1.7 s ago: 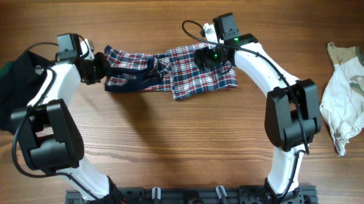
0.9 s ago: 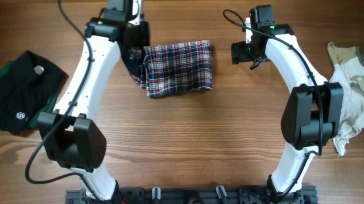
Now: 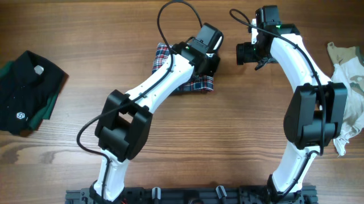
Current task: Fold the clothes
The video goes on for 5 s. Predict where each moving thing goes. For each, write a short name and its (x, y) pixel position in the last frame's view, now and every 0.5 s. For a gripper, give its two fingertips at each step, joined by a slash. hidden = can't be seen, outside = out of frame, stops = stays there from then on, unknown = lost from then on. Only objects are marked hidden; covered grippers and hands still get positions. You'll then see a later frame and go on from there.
robot's left gripper: (208, 64)/(208, 64) (201, 59)/(224, 68) (162, 32)/(162, 32) (170, 54)/(173, 55) (134, 34)/(141, 33) (154, 47)/(156, 46) (167, 56)/(169, 55) (155, 44)/(162, 42) (154, 62)/(160, 61) (144, 55)/(155, 53) (153, 71)/(175, 65)
robot's right gripper: (239, 59)/(263, 58) (239, 59)/(264, 58) (235, 58)/(259, 57) (235, 60)/(259, 59) (221, 47)/(221, 47) (181, 66)/(181, 66) (195, 87)/(195, 87) (198, 85)/(198, 85) (193, 51)/(193, 51) (197, 44)/(209, 39) (203, 47)/(218, 41)

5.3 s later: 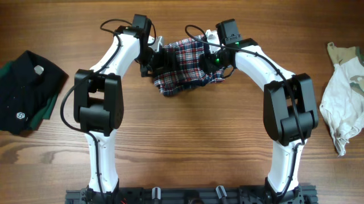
red and navy plaid garment: (188, 66) (180, 61) (141, 45) (101, 28) (38, 48) (32, 66) (24, 81) stops
black and green folded clothes: (28, 93) (28, 93) (28, 93) (28, 93) (28, 93) (25, 96) (18, 101) (18, 101) (17, 103) stops
robot's left gripper: (159, 74)/(180, 68) (172, 71)/(173, 71) (167, 52)/(168, 52) (89, 34)/(90, 33) (25, 54)/(26, 52) (18, 82)/(19, 80) outside (3, 72)/(3, 72) (9, 121)/(9, 121) (7, 55)/(9, 52) (13, 95)/(14, 93)
robot's right gripper: (200, 66)/(212, 62) (200, 66)/(212, 62) (205, 46)/(226, 39) (212, 49)/(234, 44) (213, 53)/(235, 47) (213, 53)/(235, 47) (212, 53)/(235, 47) (212, 53)/(236, 47) (213, 51)/(237, 44) stops

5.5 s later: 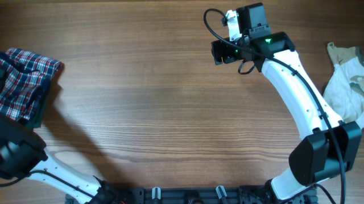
robot's left gripper: (4, 80)/(7, 73) outside/(1, 83) (25, 8)/outside (49, 5)/outside (49, 4)/outside (49, 5)/outside (49, 5)/outside (49, 5)/outside (49, 5)/outside (49, 6)/outside (80, 30)/(110, 21)
robot's right gripper: (213, 51)/(239, 44) (214, 53)/(240, 46) (281, 42)/(308, 48) (284, 43)/(312, 49) (284, 41)/(312, 47) (310, 46)/(363, 41) (268, 102)/(305, 95) (258, 103)/(288, 100) (257, 104)/(286, 103) stops

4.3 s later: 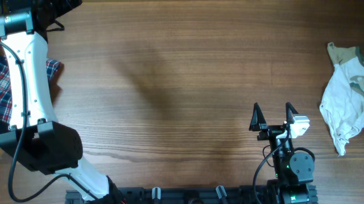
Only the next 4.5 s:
robot's left gripper: (49, 5)/outside (58, 4)/outside (95, 79)/(122, 72) (104, 104)/(130, 101) (105, 112)/(131, 110) (100, 110)/(127, 109) (95, 108)/(125, 108) (99, 108)/(128, 109) stops

